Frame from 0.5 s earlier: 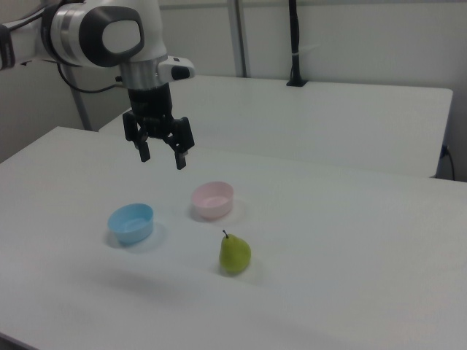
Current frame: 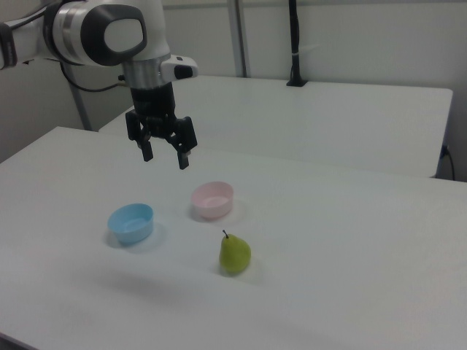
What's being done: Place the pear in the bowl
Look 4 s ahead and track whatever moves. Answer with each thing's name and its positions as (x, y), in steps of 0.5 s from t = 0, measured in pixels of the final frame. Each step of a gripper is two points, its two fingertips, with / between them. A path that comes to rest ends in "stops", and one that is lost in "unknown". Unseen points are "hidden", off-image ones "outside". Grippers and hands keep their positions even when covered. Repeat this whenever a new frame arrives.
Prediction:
green pear: (235, 254) (235, 254) (235, 254) (235, 254) (235, 242) (232, 229) (221, 211) (213, 197) (219, 196)
gripper: (184, 167)/(152, 160) (190, 164)/(157, 157) (237, 191)/(206, 183) (251, 237)/(220, 233) (249, 255)/(225, 253) (241, 213)/(217, 211) (219, 189)/(198, 186) (225, 199)/(206, 196) (226, 177)/(201, 173)

